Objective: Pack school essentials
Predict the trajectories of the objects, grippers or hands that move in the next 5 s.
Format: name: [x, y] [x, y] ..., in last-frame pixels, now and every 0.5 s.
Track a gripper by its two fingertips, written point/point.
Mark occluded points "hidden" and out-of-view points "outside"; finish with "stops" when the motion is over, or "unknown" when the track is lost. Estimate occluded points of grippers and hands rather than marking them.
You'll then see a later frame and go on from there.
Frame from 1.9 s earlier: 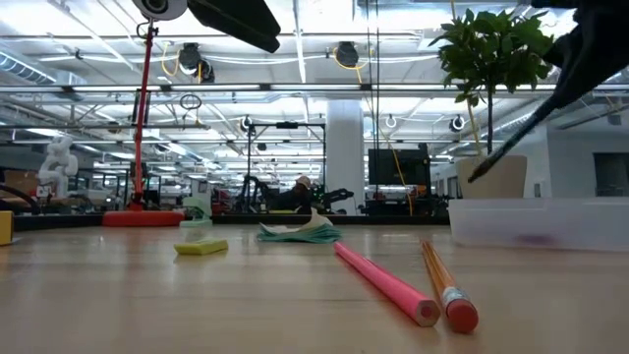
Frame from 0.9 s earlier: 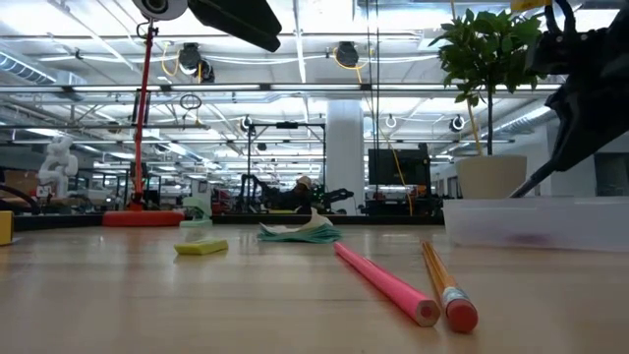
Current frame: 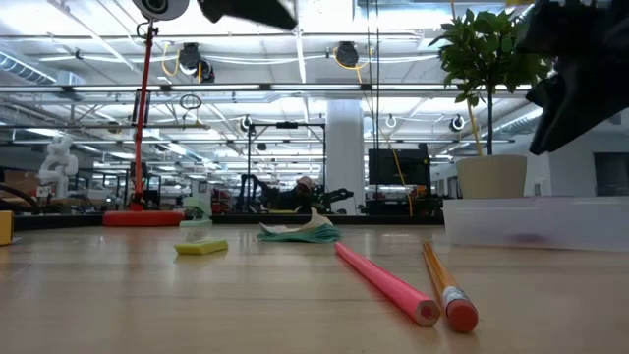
orange pencil with eraser tip: [447, 285] [447, 285] [449, 286] [459, 290] [470, 294] [463, 284] [445, 265] [456, 150] [476, 49] [518, 43] [535, 111]
pink pencil: [387, 284] [387, 284] [387, 284] [387, 284] [387, 284] [362, 282] [320, 277] stops
robot's left gripper: [294, 22]/outside [293, 9]/outside [284, 5]/outside outside outside outside outside outside outside outside outside
robot's right gripper: [543, 146]/[533, 149] [484, 79]/[465, 90] [444, 152]/[408, 158] [464, 224]/[392, 214] [461, 285]/[410, 269] [466, 286]/[452, 283] [477, 260]/[467, 259] [439, 121]/[432, 124] [470, 40]/[466, 44] [515, 12]/[511, 16] [528, 111]/[525, 113]

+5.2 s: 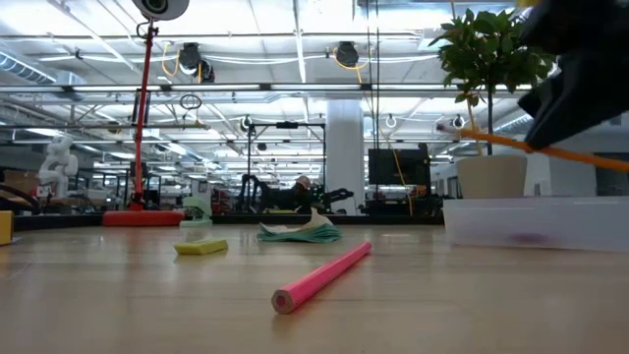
orange pencil with eraser tip: [539, 148] [545, 174] [562, 207] [562, 211] [554, 225] [548, 233] stops
robot's left gripper: outside outside outside outside outside outside [306, 83]/[307, 53] [283, 174]/[291, 161] [189, 124]/[175, 110] [201, 128]/[191, 116] [152, 139]/[122, 125]
robot's right gripper: [530, 143]/[527, 145] [540, 169]/[537, 170] [568, 201]/[565, 201] [573, 204]/[568, 206] [582, 191]/[569, 197] [549, 127]/[537, 138] [490, 41]/[478, 55] [430, 28]/[416, 38] [360, 143]/[334, 148] [349, 256]/[312, 243] [360, 273]/[338, 265]

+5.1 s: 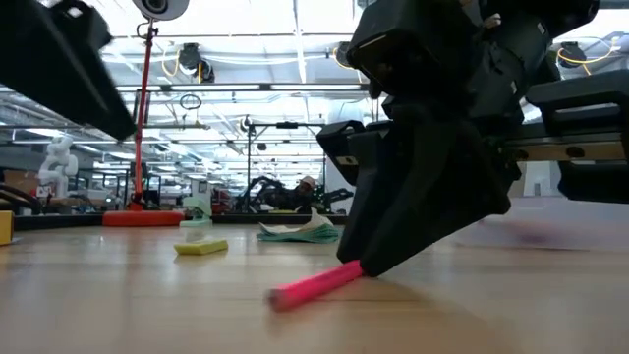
pink pencil: [336, 277] [342, 271] [349, 272] [351, 272] [352, 272] [366, 194] [394, 118] [447, 108] [502, 134] [522, 165] [534, 187]
robot's left gripper: [129, 132]/[93, 116] [63, 135]/[21, 130] [83, 127]/[51, 119] [100, 113]/[69, 100] [103, 111]/[73, 98] [103, 111]/[73, 98] [103, 111]/[73, 97] [108, 108]/[77, 92] [151, 115]/[140, 106] [172, 120]/[171, 112] [177, 120]/[177, 113]
robot's right gripper: [361, 275]/[346, 269] [366, 277]/[363, 276] [380, 288]/[366, 283] [395, 304]/[381, 299] [383, 294]/[379, 292] [368, 191]/[365, 192] [393, 117]/[390, 119] [441, 99]/[438, 101] [489, 129]/[487, 130] [513, 180]/[512, 181] [526, 205]/[525, 205]

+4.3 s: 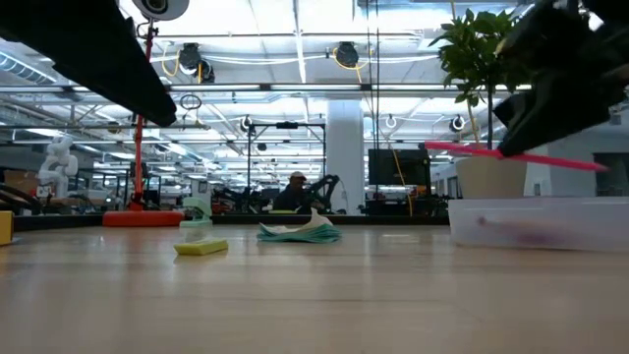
pink pencil: [517, 156] [529, 178] [541, 201] [550, 219] [550, 222] [550, 228] stops
robot's left gripper: [172, 121]/[171, 113] [173, 118]/[171, 111] [178, 120]/[178, 113] [178, 120]/[178, 113] [178, 120]/[178, 113] [182, 116]/[186, 108] [247, 125]/[262, 121] [259, 138]/[261, 144] [279, 153]/[277, 169] [289, 186]/[287, 212] [279, 124]/[274, 132]
robot's right gripper: [500, 151]/[499, 152] [525, 203]/[524, 203] [532, 205]/[530, 205] [541, 210]/[539, 211] [540, 205]/[533, 208] [539, 194]/[531, 198] [533, 174]/[525, 180] [534, 163]/[527, 170] [528, 149]/[520, 157] [529, 149]/[521, 157] [471, 103]/[465, 113]

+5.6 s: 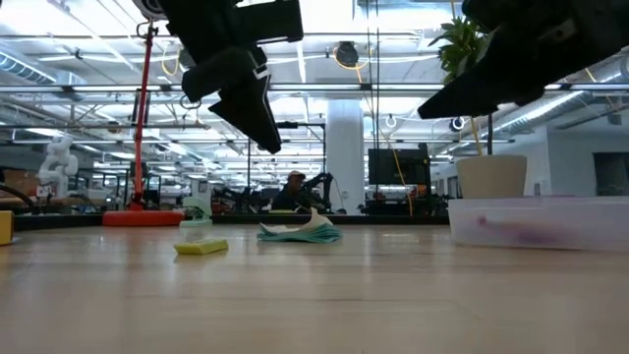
yellow eraser: [200, 247] [200, 247] [200, 247] [200, 247] [200, 247] [202, 247] [211, 247] [220, 248] stops
robot's left gripper: [278, 145]/[277, 151] [227, 164]/[224, 165] [249, 178]/[250, 186] [221, 194]/[216, 194] [190, 209]/[213, 200] [203, 245]/[238, 239] [220, 253]/[238, 257] [222, 249]/[228, 256] [197, 252]/[210, 263] [189, 253]/[195, 262] [184, 257]/[191, 265]
robot's right gripper: [423, 107]/[418, 112] [402, 101]/[398, 103] [395, 105]/[394, 108] [397, 104]/[395, 108] [398, 103]/[395, 108] [398, 98]/[395, 104] [396, 88]/[393, 95] stops

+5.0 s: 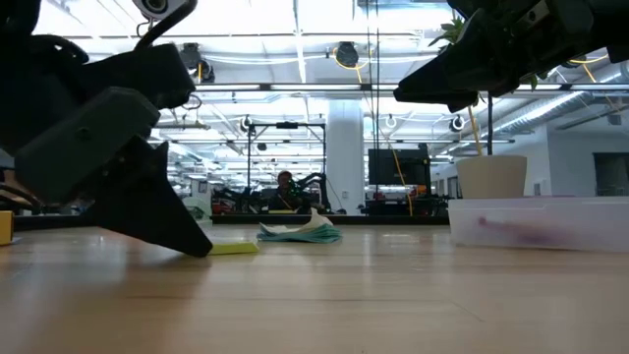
yellow eraser: [224, 248] [224, 248] [224, 248] [224, 248] [237, 205] [260, 135] [282, 64] [316, 44] [338, 46] [342, 51] [346, 42]
robot's left gripper: [184, 257]/[191, 265] [187, 260]/[192, 268] [193, 256]/[197, 263] [198, 254]/[201, 259] [209, 208]/[212, 210] [230, 129]/[232, 127] [266, 65]/[268, 56] [306, 45]/[308, 31] [319, 53]/[321, 40] [321, 58]/[324, 45] [325, 47]/[328, 33]
robot's right gripper: [398, 87]/[394, 94] [398, 87]/[394, 94] [398, 87]/[394, 94] [398, 87]/[394, 94] [398, 87]/[394, 93] [408, 63]/[397, 63] [398, 44]/[385, 25] [382, 39]/[366, 7] [356, 52]/[344, 17] [355, 45]/[348, 28] [353, 44]/[351, 39]

